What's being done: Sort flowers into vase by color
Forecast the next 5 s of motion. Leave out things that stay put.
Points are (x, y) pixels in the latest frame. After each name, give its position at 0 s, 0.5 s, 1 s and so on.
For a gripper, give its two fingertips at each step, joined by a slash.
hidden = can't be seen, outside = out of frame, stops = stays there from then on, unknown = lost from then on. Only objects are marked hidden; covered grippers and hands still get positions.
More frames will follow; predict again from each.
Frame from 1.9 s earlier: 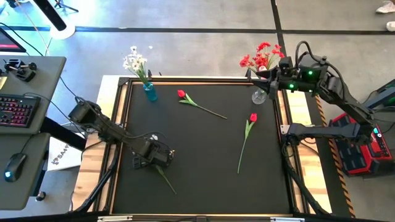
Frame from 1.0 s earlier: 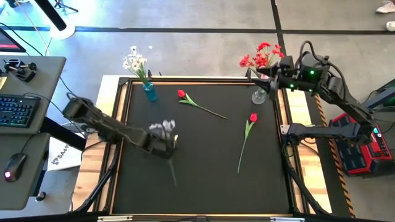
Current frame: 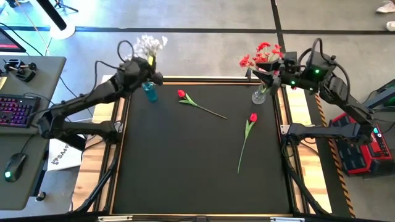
white flower sprig: (150, 59) (142, 54) (144, 61) (144, 65) (148, 69) (152, 75) stops
white daisy bunch: (138, 68) (138, 68) (138, 68) (138, 68) (139, 68) (144, 69) stops
left gripper: (150, 65)/(153, 66) (141, 59)/(144, 60) (144, 65)/(147, 67) (144, 70)/(147, 71) (142, 70)/(150, 73) (135, 64)/(152, 72) (133, 60)/(151, 67) (135, 60)/(152, 66) (146, 66)/(158, 74) (156, 71)/(165, 80) (158, 71)/(168, 79)
right gripper: (252, 72)/(256, 64) (252, 72)/(256, 64) (252, 72)/(256, 64) (252, 72)/(256, 64) (252, 72)/(256, 65) (251, 75)/(254, 68) (252, 107)/(252, 97) (252, 124)/(252, 114) (247, 132)/(248, 121) (245, 130)/(253, 126) (247, 128)/(252, 127)

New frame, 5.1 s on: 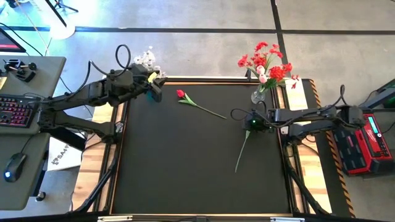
red tulip: (246, 138) (247, 139) (238, 133) (225, 118) (225, 98) (220, 94) (214, 94) (209, 94) (195, 84) (182, 74) (165, 72)
left gripper: (158, 70)/(168, 78) (161, 75)/(169, 84) (167, 84)/(171, 92) (180, 90)/(182, 98) (196, 91)/(198, 100) (201, 92)/(204, 102) (204, 94)/(207, 103) (207, 96)/(211, 105) (193, 87)/(197, 93) (180, 79)/(182, 82) (163, 76)/(165, 77)
right gripper: (248, 128)/(251, 128) (245, 127)/(247, 126) (234, 122)/(235, 120) (222, 111)/(222, 109) (221, 94)/(222, 92) (217, 92)/(218, 91) (211, 95)/(212, 93) (206, 97)/(206, 95) (210, 94)/(211, 88) (214, 91)/(215, 80) (215, 91)/(216, 79)

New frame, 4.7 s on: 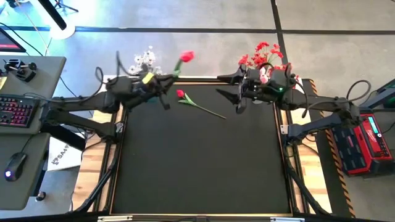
red tulip: (177, 70) (156, 73) (136, 76) (118, 75) (112, 71) (118, 67) (124, 65) (132, 65) (140, 68) (144, 72) (144, 74)
left gripper: (175, 75)/(177, 77) (155, 76)/(158, 77) (136, 77)/(139, 78) (119, 74)/(121, 74) (113, 69)/(116, 69) (119, 65)/(121, 66) (124, 63)/(127, 65) (132, 69)/(134, 71) (139, 73)/(141, 75) (141, 73)/(146, 77) (139, 75)/(147, 83)

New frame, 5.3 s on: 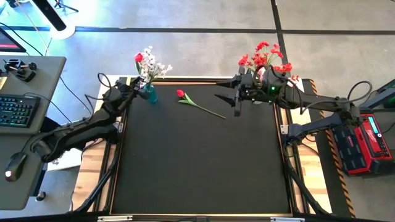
red tulip: (198, 105) (198, 105) (198, 105) (198, 105) (198, 105) (198, 105) (198, 105) (198, 108) (190, 108) (175, 104) (166, 105)
left gripper: (138, 78)/(147, 85) (136, 80)/(145, 86) (136, 84)/(146, 90) (138, 88)/(147, 94) (142, 93)/(149, 99) (145, 99)/(152, 104) (148, 103)/(153, 107) (149, 105)/(154, 109) (152, 105)/(157, 109) (157, 102)/(162, 107) (164, 105)/(170, 111)
right gripper: (214, 94)/(216, 84) (216, 102)/(217, 93) (214, 107)/(217, 99) (212, 111)/(215, 103) (206, 110)/(209, 102) (200, 109)/(203, 101) (197, 108)/(200, 103) (199, 111)/(200, 109) (194, 113)/(195, 111) (185, 112)/(186, 110) (179, 115)/(180, 113)

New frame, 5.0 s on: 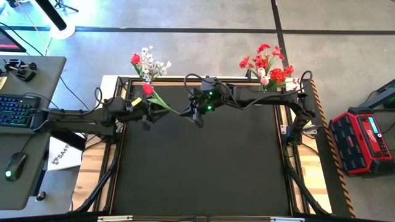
white flower sprig: (154, 75) (154, 75) (154, 75) (154, 75) (154, 75) (154, 75) (154, 74) (155, 73) (163, 74) (172, 96) (172, 115)
red tulip: (141, 74) (141, 74) (141, 74) (141, 74) (141, 74) (141, 74) (141, 74) (143, 73) (152, 73) (167, 89) (169, 110)
red tulip: (166, 105) (166, 104) (160, 101) (143, 92) (134, 87) (133, 85) (134, 85) (138, 86) (139, 87) (134, 89) (143, 94)
white daisy bunch: (146, 68) (146, 68) (146, 68) (146, 68) (146, 68) (146, 68) (146, 67) (148, 66) (159, 67) (171, 90) (172, 113)
left gripper: (164, 105)/(170, 111) (166, 105)/(169, 109) (161, 103)/(163, 105) (143, 92)/(145, 94) (134, 86)/(136, 88) (132, 84)/(134, 86) (133, 84)/(135, 86) (138, 85)/(139, 87) (139, 85)/(141, 87) (134, 89)/(136, 91) (143, 95)/(145, 97)
right gripper: (179, 115)/(180, 113) (179, 115)/(181, 112) (185, 114)/(189, 108) (193, 112)/(197, 104) (194, 111)/(197, 103) (194, 110)/(197, 103) (194, 110)/(197, 102) (193, 110)/(197, 102) (193, 112)/(197, 105) (193, 113)/(197, 105) (197, 114)/(201, 107)

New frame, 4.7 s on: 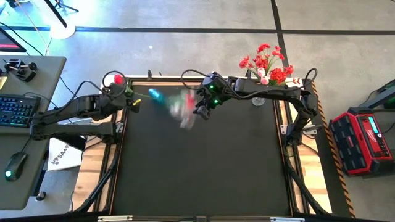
white flower sprig: (177, 109) (169, 119) (162, 128) (162, 128) (162, 128) (162, 128) (163, 128) (164, 127) (168, 123) (171, 119) (177, 120)
red tulip: (175, 100) (165, 116) (155, 132) (155, 132) (155, 132) (155, 132) (155, 131) (156, 130) (162, 126) (168, 122) (176, 124)
red tulip: (131, 90) (151, 97) (171, 104) (181, 121) (186, 120) (186, 119) (186, 119) (187, 119) (188, 119) stops
blue glass vase: (157, 96) (153, 102) (149, 108) (149, 108) (149, 108) (149, 108) (149, 107) (148, 107) (146, 107) (145, 107) (151, 115)
white daisy bunch: (177, 105) (169, 118) (162, 131) (162, 131) (162, 131) (162, 131) (162, 130) (163, 129) (167, 126) (171, 122) (178, 123)
left gripper: (132, 91)/(134, 93) (151, 98)/(152, 100) (169, 105)/(170, 107) (177, 114)/(182, 113) (159, 120)/(172, 110) (147, 117)/(163, 107) (142, 114)/(159, 106) (140, 113)/(157, 105) (145, 113)/(156, 105) (149, 113)/(156, 106) (156, 119)/(160, 111)
right gripper: (193, 113)/(196, 105) (201, 115)/(204, 108) (209, 118)/(212, 110) (214, 124)/(215, 115) (214, 131)/(215, 121) (204, 130)/(205, 121) (200, 139)/(202, 129) (198, 147)/(201, 137) (196, 147)/(199, 137) (194, 147)/(198, 137) (193, 145)/(197, 135)

